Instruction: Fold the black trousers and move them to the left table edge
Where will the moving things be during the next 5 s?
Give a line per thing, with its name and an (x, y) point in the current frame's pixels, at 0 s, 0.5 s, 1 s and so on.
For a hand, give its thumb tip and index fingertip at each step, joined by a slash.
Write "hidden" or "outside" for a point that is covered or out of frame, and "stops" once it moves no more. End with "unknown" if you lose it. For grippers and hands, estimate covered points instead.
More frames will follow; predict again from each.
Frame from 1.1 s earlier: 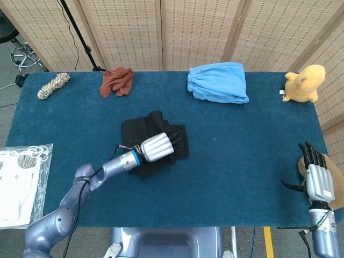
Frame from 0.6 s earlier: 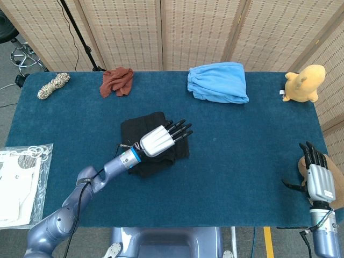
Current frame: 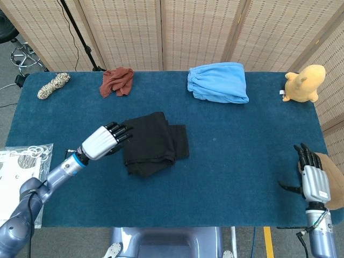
black trousers: (154, 144) (154, 144) (154, 144) (154, 144) (154, 144) (154, 144) (154, 146) (153, 145) (145, 144) (117, 148) (87, 160)
left robot hand: (121, 148)/(133, 135) (111, 154)/(123, 140) (126, 154)/(135, 141) (133, 152)/(140, 141) (136, 150)/(141, 142) (138, 149)/(143, 143) (139, 149)/(143, 143) (136, 147)/(139, 142) (125, 144)/(128, 139) (96, 148)/(100, 142) (63, 161)/(67, 154)
right robot hand: (278, 182)/(294, 145) (278, 181)/(294, 145) (279, 180)/(296, 144) (279, 180)/(297, 144) (279, 180)/(296, 144) (279, 180)/(296, 144) (278, 180)/(295, 144) (278, 181)/(295, 144) (277, 181)/(293, 144) (275, 182)/(290, 146) (272, 184)/(286, 148)

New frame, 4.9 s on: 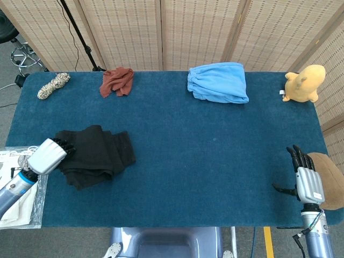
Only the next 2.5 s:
black trousers: (95, 156) (64, 171) (60, 175) (61, 180) (58, 185) (58, 185)
left robot hand: (70, 157)/(75, 150) (40, 173)/(44, 166) (37, 183)/(44, 170) (31, 201)/(40, 172) (28, 200)/(29, 169) (37, 178)/(30, 145)

